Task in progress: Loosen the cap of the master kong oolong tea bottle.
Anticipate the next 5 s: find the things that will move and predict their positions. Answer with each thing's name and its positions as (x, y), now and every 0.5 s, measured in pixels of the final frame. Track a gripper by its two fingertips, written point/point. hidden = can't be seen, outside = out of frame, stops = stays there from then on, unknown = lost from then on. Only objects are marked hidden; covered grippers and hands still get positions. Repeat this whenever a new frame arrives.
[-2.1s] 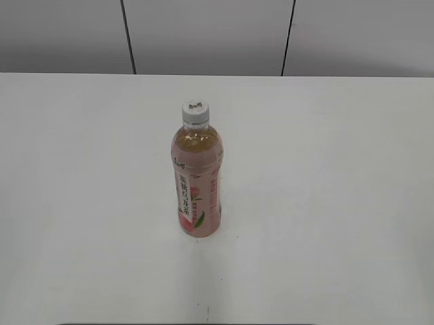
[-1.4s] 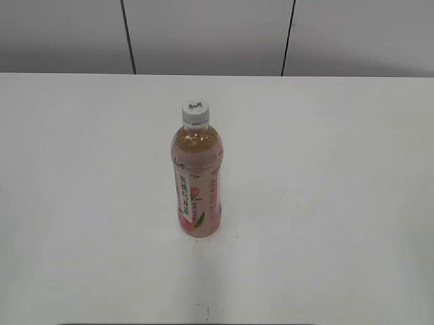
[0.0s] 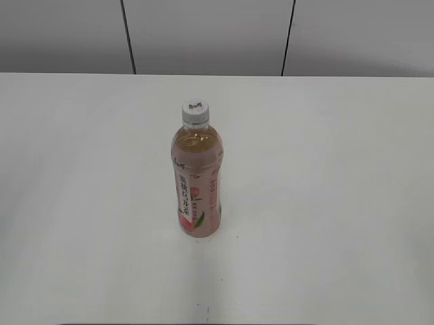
pink oolong tea bottle: (197, 173) (197, 173) (197, 173) (197, 173) (197, 173) (197, 173) (197, 172) (206, 163) (237, 143) (241, 165) (241, 165)
white bottle cap: (195, 111) (195, 111) (195, 111) (195, 111) (195, 111) (195, 110) (194, 109) (204, 99) (239, 79) (247, 104) (247, 104)
robot's left gripper: outside outside outside (104, 160)/(130, 177) (145, 194)/(172, 220) (173, 179)/(198, 204) (195, 162)/(218, 185) (205, 158)/(220, 174) (245, 136)/(260, 155) (246, 157)/(261, 175) (246, 157)/(261, 175)

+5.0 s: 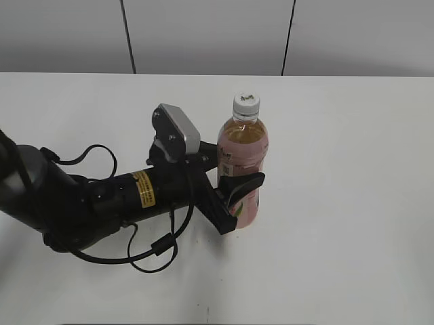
robot's right gripper: outside outside (402, 117)/(425, 115) (254, 53)/(284, 48) (225, 70)/(255, 66) (235, 101)/(263, 95) (230, 110)/(258, 103) (237, 113)/(253, 104) (245, 118)/(244, 100) (248, 118)/(241, 101) (238, 126)/(238, 91)

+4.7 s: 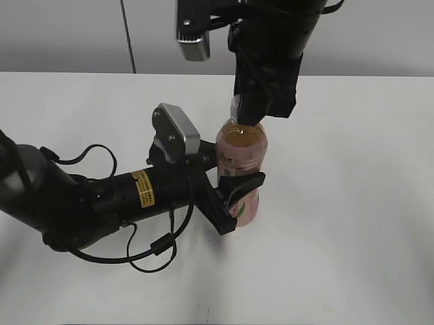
robot's right gripper: (247, 119)/(242, 100) (232, 125)/(237, 91) (224, 92)/(266, 83) (222, 105)/(259, 102) (232, 105)/(253, 102) (244, 110)/(242, 93) (243, 110)/(240, 93) (217, 98)/(233, 71) (216, 72)/(262, 70) (226, 107)/(270, 103) (236, 108)/(257, 104)

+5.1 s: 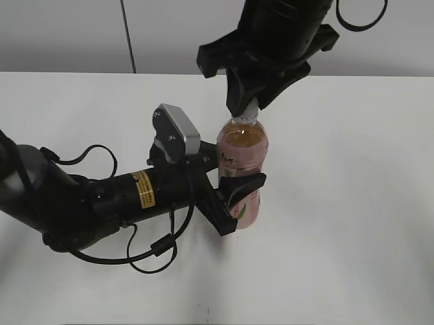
white bottle cap: (245, 106) (243, 104) (242, 89) (328, 87) (366, 188) (360, 226) (355, 233) stops
robot's left gripper: (248, 158)/(262, 176) (248, 158)/(262, 176) (248, 158)/(262, 176) (248, 158)/(262, 176) (248, 158)/(262, 176) (248, 158)/(262, 176) (248, 158)/(262, 176) (247, 152)/(265, 175) (233, 168)/(253, 193) (217, 148)/(239, 173) (191, 113)/(216, 139)
robot's right gripper: (237, 109)/(256, 103) (249, 114)/(245, 96) (248, 109)/(244, 91) (306, 70)/(319, 58) (368, 207)/(384, 200) (350, 228)/(366, 223) (343, 241)/(367, 233) (338, 236)/(368, 227) (338, 230)/(368, 221) stops

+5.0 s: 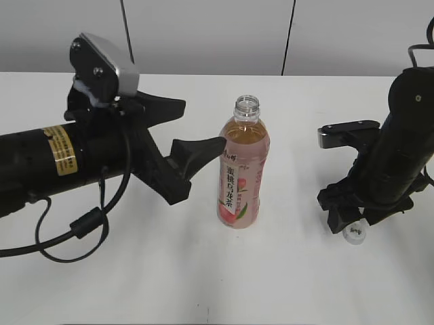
robot's left gripper: (194, 113)/(219, 139) (141, 142)/(170, 154) (88, 132)/(119, 142) (70, 126)/(102, 133) outside outside outside stops
robot's right gripper: (335, 229)/(365, 222) (334, 233)/(365, 226) (339, 224)/(369, 216) (343, 228)/(373, 219) (345, 209)/(376, 200) (357, 204)/(390, 195) (409, 227)/outside outside outside stops

